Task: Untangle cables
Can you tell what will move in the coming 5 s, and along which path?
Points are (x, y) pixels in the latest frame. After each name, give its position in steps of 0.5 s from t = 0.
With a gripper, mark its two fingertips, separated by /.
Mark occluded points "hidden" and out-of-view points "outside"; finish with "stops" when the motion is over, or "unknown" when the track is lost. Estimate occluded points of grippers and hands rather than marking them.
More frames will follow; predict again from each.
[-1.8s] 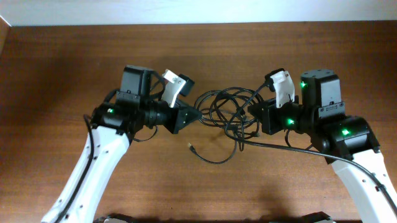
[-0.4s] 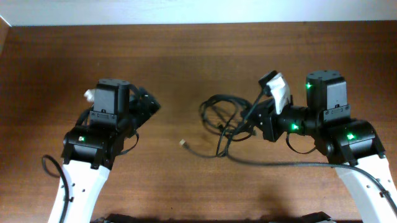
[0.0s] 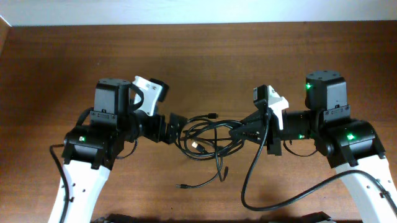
black cable with gold plug: (207, 137) (206, 148) (203, 154) (203, 144) (206, 138) (212, 130) (217, 119) (214, 109) (215, 101) (218, 98) (211, 108)
shorter black cable: (211, 142) (211, 152) (209, 158) (209, 156) (212, 146) (217, 135) (221, 123) (216, 114) (222, 103) (232, 99) (213, 114)
longer coiled black cable: (208, 149) (210, 162) (208, 167) (208, 165) (211, 155) (216, 143) (219, 132) (216, 126) (221, 114) (227, 105) (212, 126)
robot's left gripper: (158, 109)/(186, 120) (182, 122)/(194, 155) (199, 126)/(203, 144) (205, 124)/(205, 124) (165, 106)/(165, 106) (149, 112)/(180, 107) (189, 104)/(210, 128) (197, 109)/(197, 110) (202, 97)/(202, 98) (199, 99)/(200, 99) (191, 100)/(192, 101)
robot's right gripper: (231, 130)/(231, 129) (230, 134)/(230, 133) (231, 139)/(231, 138) (231, 139)/(231, 139) (230, 132)/(230, 132) (236, 115)/(236, 115) (232, 115)/(232, 115) (231, 126)/(241, 111) (233, 118)/(252, 105) (300, 105)/(331, 115) (271, 109)/(293, 106)

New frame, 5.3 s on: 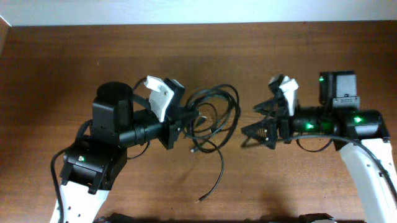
black cable with gold plug: (213, 115) (215, 134) (219, 137) (223, 138) (231, 133) (230, 130) stops
shorter black cable: (214, 120) (217, 139) (222, 142) (227, 144) (234, 138) (234, 134) (235, 134) (236, 134) (239, 132) (245, 128) (249, 125)
longer coiled black cable: (213, 131) (213, 151) (217, 153) (222, 153) (231, 142) (230, 141) (232, 140) (232, 140) (235, 138) (242, 135) (246, 133)
robot's left gripper: (197, 111)/(197, 112) (201, 130)/(202, 130) (213, 135)/(213, 136) (213, 136)/(213, 137) (204, 119)/(218, 152) (186, 113)/(210, 136) (171, 115)/(200, 124) (176, 124)/(204, 137) (153, 133)/(185, 130) (128, 145)/(156, 128) (164, 124)/(190, 124)
robot's right gripper: (244, 129)/(254, 109) (238, 138)/(238, 110) (238, 125)/(237, 122) (238, 127)/(237, 120) (242, 117)/(242, 117) (247, 115)/(247, 115) (247, 116)/(247, 115) (247, 115)/(247, 115) (247, 114)/(247, 114) (263, 104)/(263, 104) (263, 104)/(263, 104)

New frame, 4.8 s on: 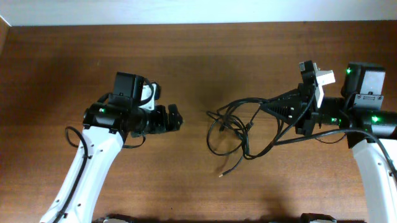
black cable with gold plug: (230, 129) (230, 129) (230, 129) (195, 105) (161, 80) (132, 64) (127, 78) (144, 99) (159, 116) stops
shorter black cable: (249, 125) (249, 125) (249, 125) (261, 119) (273, 113) (283, 108) (284, 108) (268, 124) (255, 138) stops
longer coiled black cable: (246, 133) (246, 133) (246, 133) (261, 132) (275, 130) (286, 129) (285, 128) (266, 154) (249, 176) stops
robot's left gripper: (154, 126)/(182, 120) (179, 112)/(202, 129) (200, 102)/(211, 127) (208, 104)/(208, 104) (104, 54)/(104, 54) (66, 70)/(66, 70) (88, 70)/(88, 70) (153, 83)/(180, 95) (150, 101)/(179, 112) (134, 111)/(166, 119) (134, 111)/(166, 119)
robot's right gripper: (263, 104)/(263, 104) (263, 105)/(263, 105) (263, 104)/(263, 104) (263, 104)/(263, 104) (294, 107)/(294, 107) (331, 113)/(331, 113) (312, 105)/(312, 105) (269, 114)/(273, 103) (272, 129)/(289, 124) (277, 135)/(299, 136) (275, 129)/(296, 123)

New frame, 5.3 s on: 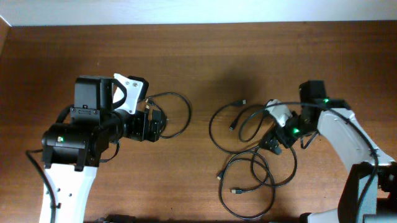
shorter black cable: (255, 138) (255, 138) (260, 121) (267, 94) (274, 67) (275, 55) (272, 53) (281, 56) (273, 84) (248, 90) (238, 73)
longer coiled black cable: (249, 176) (249, 176) (247, 180) (254, 155) (263, 122) (266, 108) (266, 108) (266, 108) (256, 133) stops
robot's left gripper: (134, 111)/(166, 119) (134, 111)/(166, 119) (134, 111)/(166, 119) (134, 112)/(166, 119) (134, 112)/(166, 119) (134, 107)/(167, 115) (228, 93)/(239, 118) (259, 110)/(259, 110) (253, 82)/(253, 82) (248, 57)/(248, 57) (227, 45)/(227, 45)
robot's right gripper: (261, 144)/(277, 128) (266, 152)/(278, 140) (276, 125)/(276, 125) (322, 18)/(322, 18) (301, 6)/(301, 6) (304, 17)/(304, 17) (293, 17)/(293, 17) (312, 22)/(312, 22) (298, 61)/(298, 61) (263, 66)/(266, 63) (298, 42)/(312, 34)

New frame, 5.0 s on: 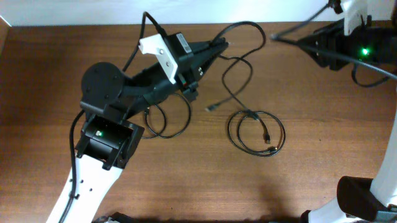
shorter black cable: (238, 73) (241, 84) (231, 84) (277, 81) (342, 96) (372, 116) (375, 132) stops
robot's left gripper: (227, 45)/(227, 45) (230, 51)/(230, 51) (227, 45)/(227, 45) (212, 34)/(235, 71) (199, 75)/(225, 90) (196, 85)/(222, 98) stops
robot's right gripper: (298, 42)/(312, 34) (260, 61)/(263, 43) (235, 76)/(234, 65) (280, 42)/(280, 42) (386, 36)/(386, 36) outside outside outside (334, 64)/(364, 71) (279, 103)/(307, 102) (255, 125)/(278, 119)

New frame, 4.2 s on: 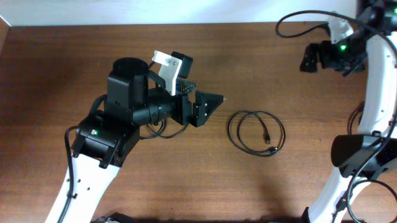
shorter black cable: (373, 131) (375, 132) (376, 133) (377, 134) (377, 134) (386, 152) (388, 156) stops
longer coiled black cable: (256, 133) (256, 133) (256, 133) (254, 129) (256, 106) (366, 109) (372, 110) stops
robot's left gripper: (196, 86)/(222, 98) (196, 86)/(222, 98) (196, 86)/(222, 98) (196, 86)/(222, 98) (196, 86)/(222, 98) (196, 86)/(222, 98) (196, 86)/(222, 98) (196, 86)/(222, 98) (118, 106)/(155, 100) (68, 107)/(102, 90) (82, 95)/(115, 90)
robot's right gripper: (301, 68)/(332, 68) (268, 110)/(294, 107) (255, 124)/(278, 117) (271, 122)/(274, 122) (277, 100)/(278, 100) (384, 124)/(384, 124) (390, 95)/outside (286, 87)/(311, 94) (219, 110)/(244, 104) (188, 115)/(215, 108) (170, 130)/(195, 122)

